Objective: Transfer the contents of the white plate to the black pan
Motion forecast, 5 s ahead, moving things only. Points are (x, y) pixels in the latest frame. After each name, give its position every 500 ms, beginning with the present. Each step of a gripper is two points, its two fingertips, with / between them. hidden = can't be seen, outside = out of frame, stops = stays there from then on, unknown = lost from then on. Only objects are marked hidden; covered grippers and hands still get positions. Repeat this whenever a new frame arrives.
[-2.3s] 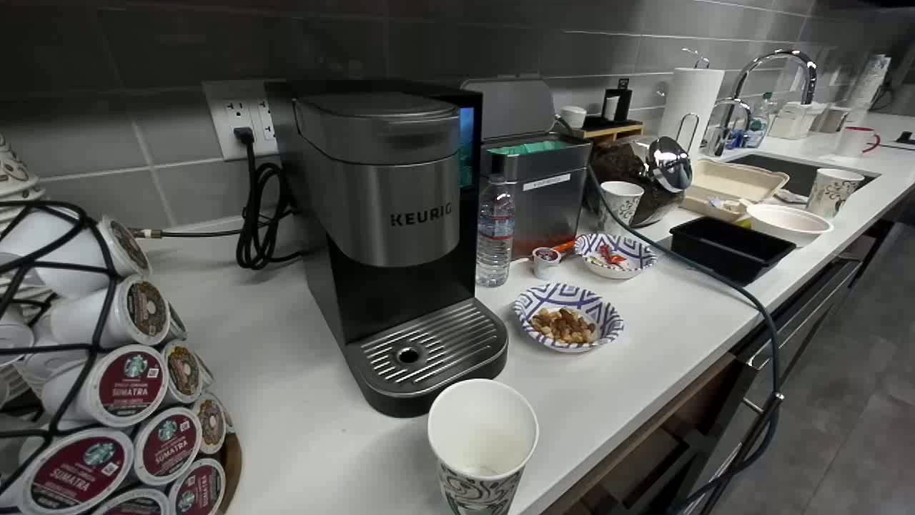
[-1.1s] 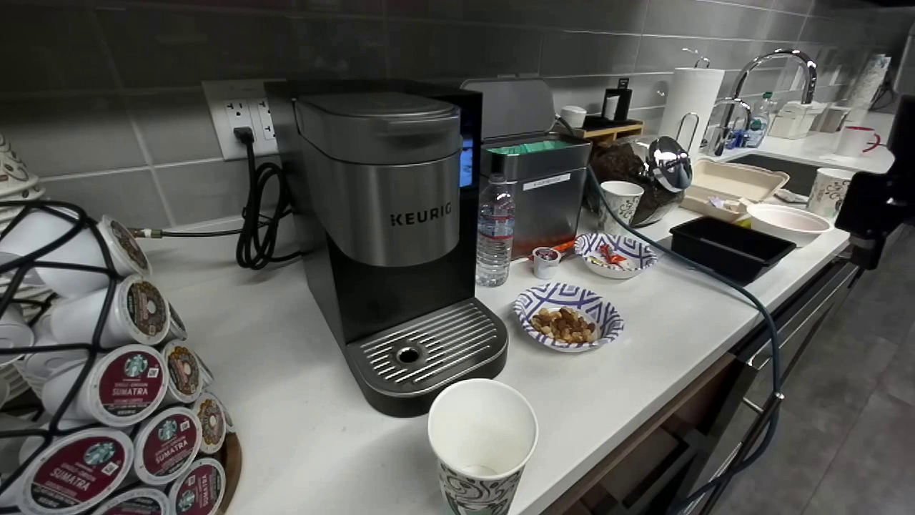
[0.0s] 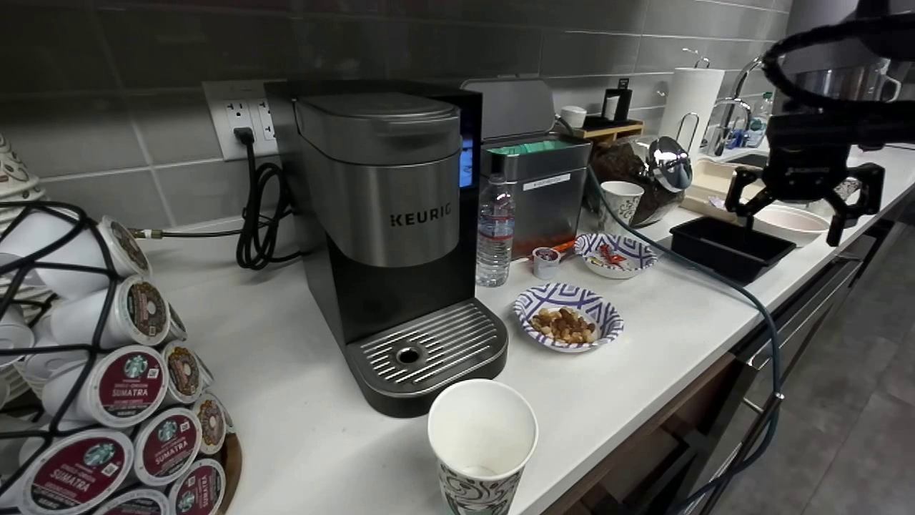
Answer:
white paper plate with blue pattern: (613, 255) (613, 255) (613, 255) (613, 255) (613, 255) (613, 255) (613, 255) (611, 254) (606, 253) (611, 257) (725, 217)
red and white food pieces: (612, 257) (612, 257) (612, 257) (612, 257) (612, 257) (612, 257) (612, 257) (610, 256) (606, 254) (609, 258) (721, 220)
gripper: (830, 243)/(751, 241) (785, 246)/(715, 242) (711, 263)/(656, 241) (688, 296)/(646, 261) (704, 290)/(669, 252) (694, 285)/(659, 246) (674, 269)/(644, 234) (649, 272)/(636, 258) (633, 265)/(632, 264) (646, 270)/(645, 269) (761, 235)/(759, 234)

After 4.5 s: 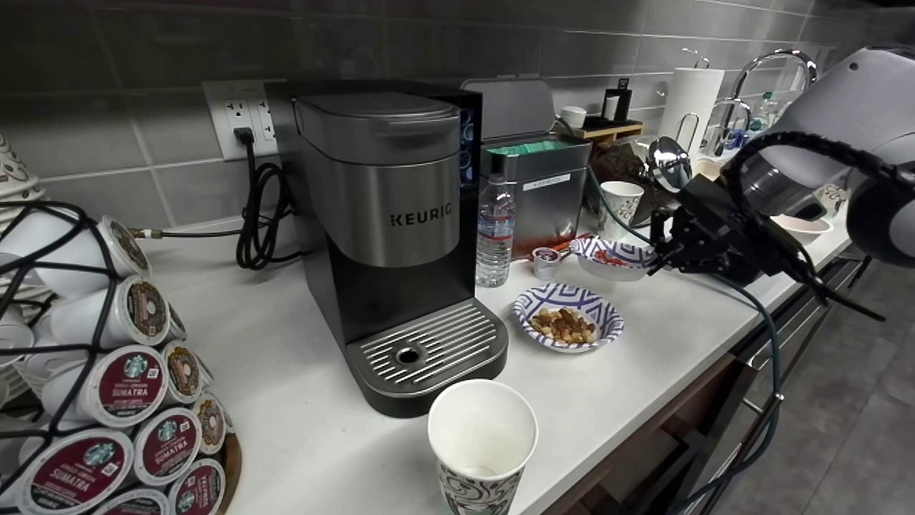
white paper plate with blue pattern: (613, 257) (733, 215) (801, 187) (778, 201) (765, 204) (774, 201) (785, 195) (790, 184) (797, 178) (811, 186) (825, 194)
red and white food pieces: (610, 259) (728, 217) (796, 189) (758, 215) (750, 224) hidden hidden hidden hidden hidden hidden
gripper: (649, 271)/(648, 270) (771, 230)/(769, 229) (858, 183)/(856, 183) (828, 188)/(826, 188) (813, 197)/(812, 197) (801, 151)/(799, 151) (806, 140)/(804, 140) (804, 142)/(802, 143) (865, 146)/(863, 146) (896, 179)/(894, 179) (887, 199)/(884, 199)

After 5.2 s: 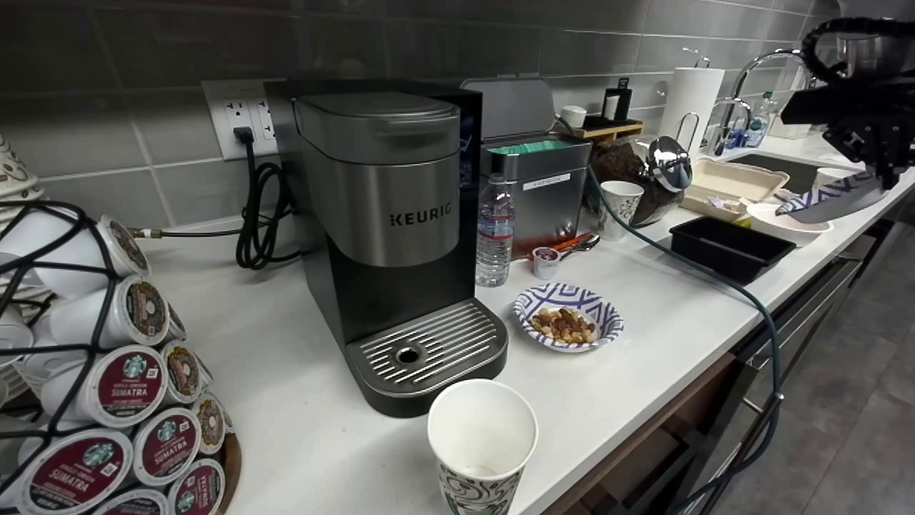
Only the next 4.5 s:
white paper plate with blue pattern: (831, 197) (826, 195) (822, 192) (739, 192) (658, 183) (594, 213) (623, 252) (629, 257) (634, 263) (638, 266)
gripper: (888, 182)/(886, 182) (867, 159)/(865, 158) (845, 193)/(844, 192) (785, 204)/(784, 203) (684, 195)/(683, 194) (615, 229)/(614, 228) (657, 262)/(656, 260) (670, 264)/(668, 263) (668, 278)/(660, 268) (668, 221)/(642, 184)

